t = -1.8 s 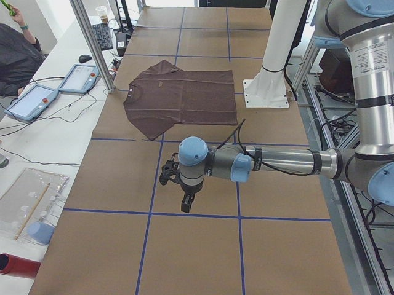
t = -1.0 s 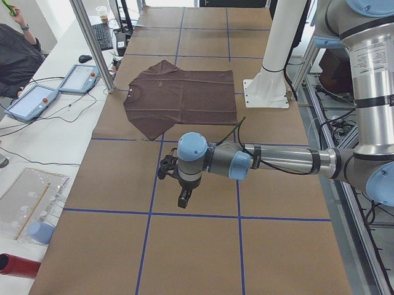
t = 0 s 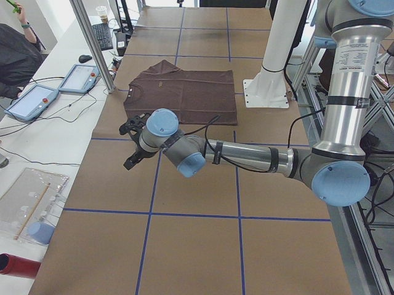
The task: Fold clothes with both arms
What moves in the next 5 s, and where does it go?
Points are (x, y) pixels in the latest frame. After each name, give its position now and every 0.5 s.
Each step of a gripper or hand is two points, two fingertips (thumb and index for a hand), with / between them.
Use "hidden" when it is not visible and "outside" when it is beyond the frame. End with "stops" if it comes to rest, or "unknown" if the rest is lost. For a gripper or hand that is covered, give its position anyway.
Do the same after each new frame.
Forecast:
robot's right gripper: (179, 10)/(177, 7) (164, 37)/(166, 33) (161, 55)/(163, 51) (163, 60)/(164, 56) (163, 61)/(165, 58) (164, 62)/(165, 59) (163, 63)/(165, 60) (163, 63)/(164, 61) (160, 62)/(160, 62) (160, 69)/(160, 69) (159, 73)/(159, 73)

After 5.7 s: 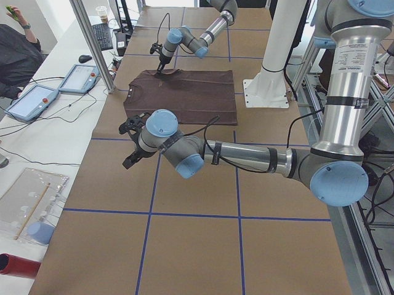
robot's left gripper: (129, 165)/(146, 151) (129, 165)/(146, 152) (129, 162)/(146, 149) (139, 147)/(152, 134) (146, 133)/(150, 123) (147, 135)/(149, 127) (146, 140)/(147, 133) (148, 140)/(149, 133) (149, 140)/(150, 134) (149, 140)/(150, 134) (149, 137)/(150, 137)
robot's right gripper: (159, 74)/(159, 74) (157, 74)/(158, 74) (152, 67)/(154, 62) (154, 47)/(155, 40) (160, 26)/(159, 21) (163, 21)/(161, 16) stops

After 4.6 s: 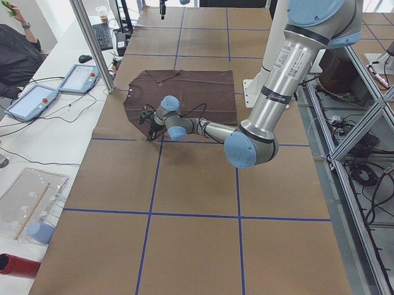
robot's left gripper: (149, 140)/(150, 134) (149, 137)/(149, 137) (150, 130)/(150, 129) (156, 110)/(156, 110) (156, 107)/(156, 107) (156, 106)/(156, 104) (161, 104)/(164, 93) (183, 104)/(186, 92) (212, 112)/(213, 100) (232, 118)/(231, 112) (234, 124)/(233, 118)
robot's right gripper: (163, 20)/(161, 15) (163, 20)/(161, 15) (163, 20)/(161, 15) (163, 21)/(161, 16) (163, 21)/(161, 16) (163, 21)/(161, 16) (169, 27)/(170, 22) (194, 39)/(196, 35) (218, 53)/(221, 49) (225, 57)/(228, 53) (226, 57)/(228, 53)

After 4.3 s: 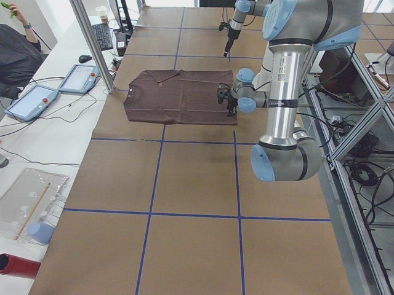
robot's left gripper: (227, 116)/(226, 108) (234, 123)/(233, 116) (234, 125)/(233, 119) (234, 125)/(234, 120) (234, 123)/(234, 123) (233, 121)/(233, 121) (231, 119)/(231, 119) stops
robot's right gripper: (224, 57)/(227, 53) (226, 57)/(228, 53) (226, 57)/(228, 53) (226, 57)/(229, 52) (226, 57)/(229, 53) (229, 60)/(231, 57) (230, 67)/(232, 64) (230, 71)/(232, 68) stops

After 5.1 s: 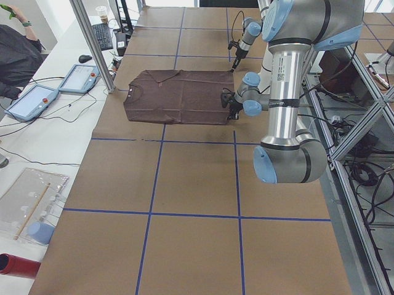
dark brown T-shirt: (182, 98) (181, 96) (182, 94) (200, 91) (195, 92) (189, 93) (185, 95) (183, 96) stops
person's hand: (9, 11)/(6, 6) (9, 11)/(6, 6) (9, 10)/(6, 6) (9, 10)/(6, 6) (12, 10)/(8, 5) (14, 9)/(10, 4) stops
robot's left gripper: (229, 119)/(229, 119) (229, 119)/(229, 118) (237, 104)/(237, 103) (250, 86)/(250, 86) (226, 87)/(226, 87) (190, 94)/(190, 93) (171, 104)/(171, 104) (165, 112)/(165, 112) (161, 118)/(161, 118) (161, 118)/(161, 118) (159, 119)/(162, 115)
robot's right gripper: (231, 72)/(232, 71) (231, 73)/(231, 72) (234, 60)/(234, 60) (240, 40)/(240, 40) (224, 37)/(224, 37) (204, 43)/(205, 43) (190, 52)/(190, 52) (177, 60)/(177, 60) (172, 64)/(172, 63) stops

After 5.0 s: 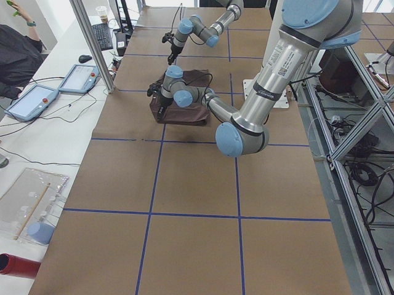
dark brown T-shirt: (181, 98) (181, 98) (181, 98) (181, 98) (181, 98) (180, 100) (176, 102) (168, 104) (160, 107) (158, 109) (157, 110)
robot's left gripper: (159, 119)/(162, 115) (171, 123)/(177, 112) (194, 127)/(196, 118) (204, 122)/(204, 116) (206, 122)/(206, 117) (205, 121)/(205, 121) (178, 133)/(178, 133) (138, 132)/(138, 132) (124, 128)/(124, 127) (122, 135)/(124, 133) (122, 135)/(130, 125)
robot's right gripper: (170, 65)/(171, 62) (168, 59)/(173, 52) (168, 58)/(173, 52) (169, 58)/(173, 51) (169, 58)/(173, 51) (169, 58)/(173, 51) (168, 58)/(173, 51) (168, 57)/(173, 51) (169, 58)/(174, 52) (171, 62)/(176, 56) (164, 71)/(170, 66)

